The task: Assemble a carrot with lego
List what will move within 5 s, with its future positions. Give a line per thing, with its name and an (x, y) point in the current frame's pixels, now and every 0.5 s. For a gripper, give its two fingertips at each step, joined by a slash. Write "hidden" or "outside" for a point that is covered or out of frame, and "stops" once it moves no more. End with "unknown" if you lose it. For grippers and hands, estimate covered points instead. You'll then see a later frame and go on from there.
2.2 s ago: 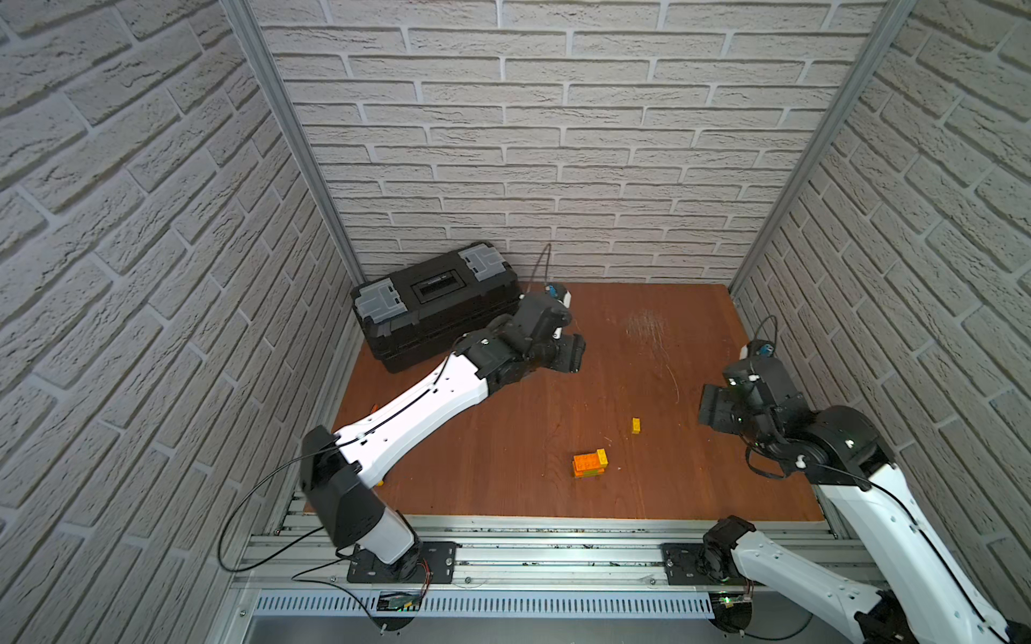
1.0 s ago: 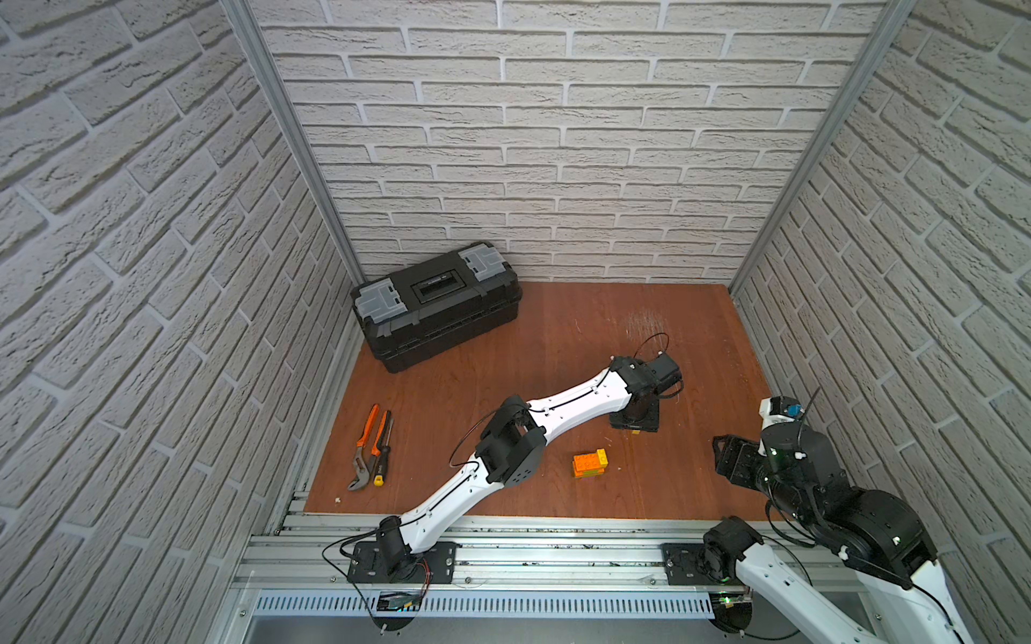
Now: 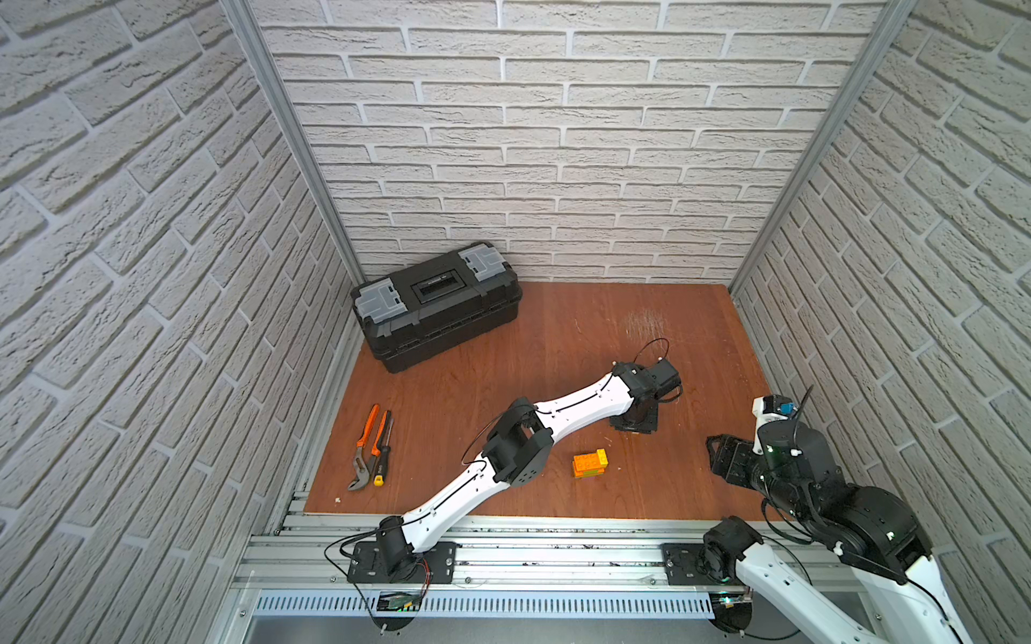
robot's left gripper: (630, 427)/(645, 429) (629, 423)/(637, 424) (615, 411)/(624, 413) (543, 388)/(552, 387) (518, 425)/(526, 423) (521, 423)/(529, 421) (520, 423)/(528, 421) (518, 428)/(526, 426) stops
robot's right gripper: (709, 440)/(743, 449) (707, 439)/(742, 449) (697, 427)/(737, 433) (614, 412)/(643, 383) (607, 466)/(612, 424) (597, 470)/(604, 432) (594, 474)/(599, 437) (596, 485)/(598, 450) (592, 479)/(594, 450) (587, 471)/(591, 443) (577, 458)/(588, 430)

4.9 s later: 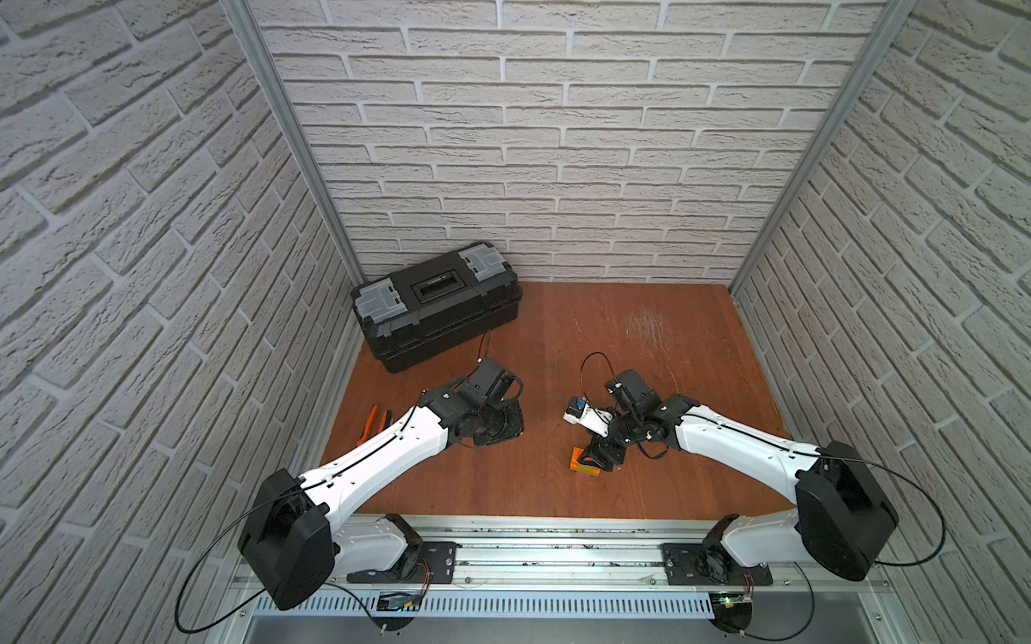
orange and yellow lego stack: (586, 460) (587, 460) (588, 460) (587, 460) (582, 456) (575, 450) stops
robot's left gripper: (514, 430)/(522, 427) (511, 422)/(519, 420) (512, 421)/(520, 419) (513, 419)/(521, 417) (513, 420)/(520, 418) (512, 419)/(520, 417) (510, 420)/(518, 418) (515, 409)/(523, 408) (522, 417)/(529, 417) stops
robot's right gripper: (579, 461)/(587, 434) (581, 458)/(598, 431) (575, 469)/(592, 441) (574, 471)/(591, 446) (566, 463)/(580, 443) (550, 450)/(563, 430) (556, 453)/(573, 426) (564, 457)/(580, 436) stops

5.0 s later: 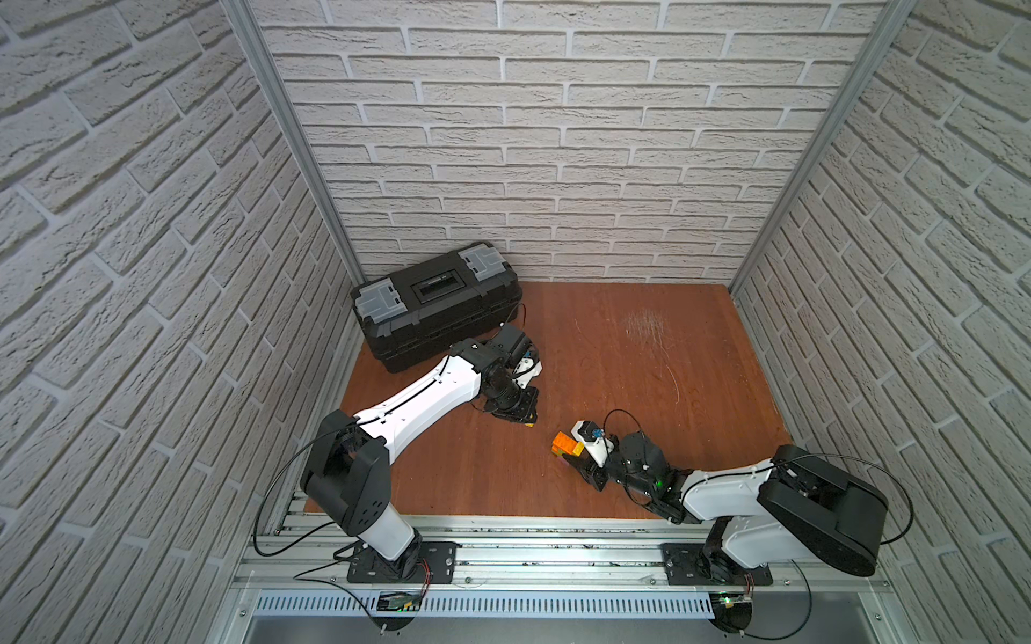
robot's left gripper: (528, 420)/(536, 421) (530, 421)/(537, 423) (532, 422)/(539, 424) (548, 427)/(555, 429) (555, 438)/(562, 440) stops

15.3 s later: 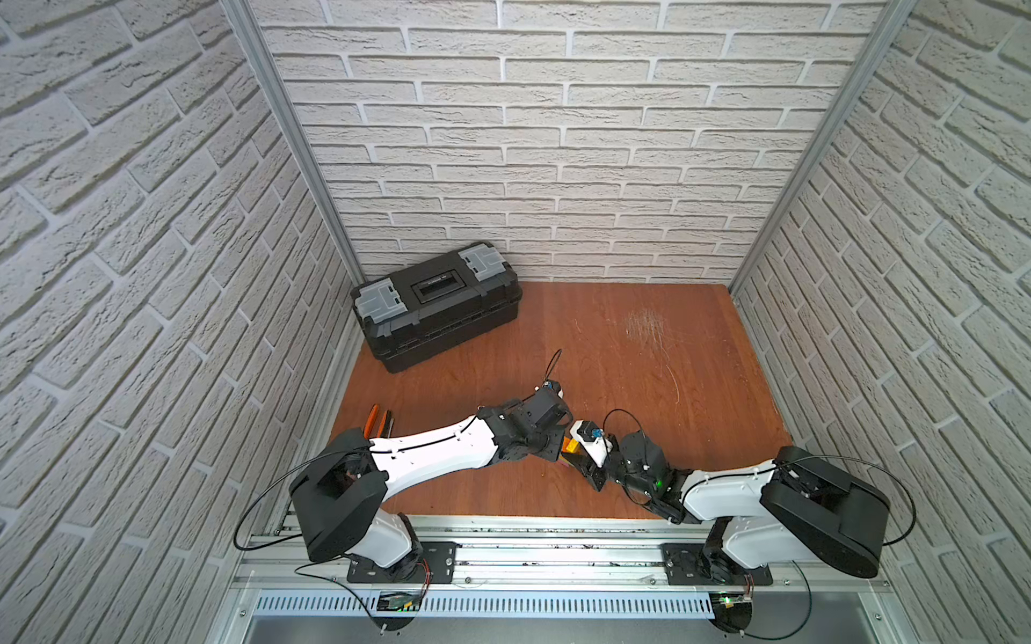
small yellow lego brick: hidden hidden hidden hidden hidden (549, 431) hidden hidden (522, 446) hidden hidden
robot's left gripper: (550, 438)/(557, 440) (546, 438)/(558, 442) (544, 439)/(557, 443) (544, 440)/(553, 443) (544, 440)/(552, 443) (531, 438)/(539, 440) (513, 459)/(521, 459) (503, 461)/(528, 458) (492, 452)/(512, 449) (508, 452)/(526, 451) (513, 454)/(524, 454)

